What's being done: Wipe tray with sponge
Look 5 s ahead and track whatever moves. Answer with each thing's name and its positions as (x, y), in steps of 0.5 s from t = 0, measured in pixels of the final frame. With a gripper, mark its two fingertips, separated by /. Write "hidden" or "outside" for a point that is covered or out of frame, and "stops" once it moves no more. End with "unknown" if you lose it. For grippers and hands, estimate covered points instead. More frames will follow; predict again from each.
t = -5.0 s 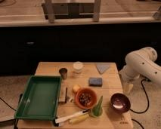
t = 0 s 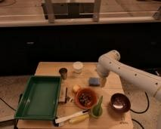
robot's right gripper: (101, 87)/(96, 73) (101, 87)/(96, 73) (101, 87)/(97, 73) (102, 87)/(97, 74) (102, 88)/(98, 74) (103, 88)/(98, 75) (103, 88)/(98, 75) (103, 89)/(99, 75) stops

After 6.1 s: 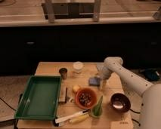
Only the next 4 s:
blue sponge: (95, 82) (95, 81) (96, 81) (96, 81) (96, 81) (97, 80) stops
robot's right gripper: (100, 90)/(95, 77) (97, 89)/(94, 81) (97, 84)/(96, 84) (99, 83)/(98, 82) (100, 79)/(100, 78) (101, 78)/(101, 77) (101, 78)/(101, 77) (99, 79)/(98, 78) (97, 80)/(96, 79)

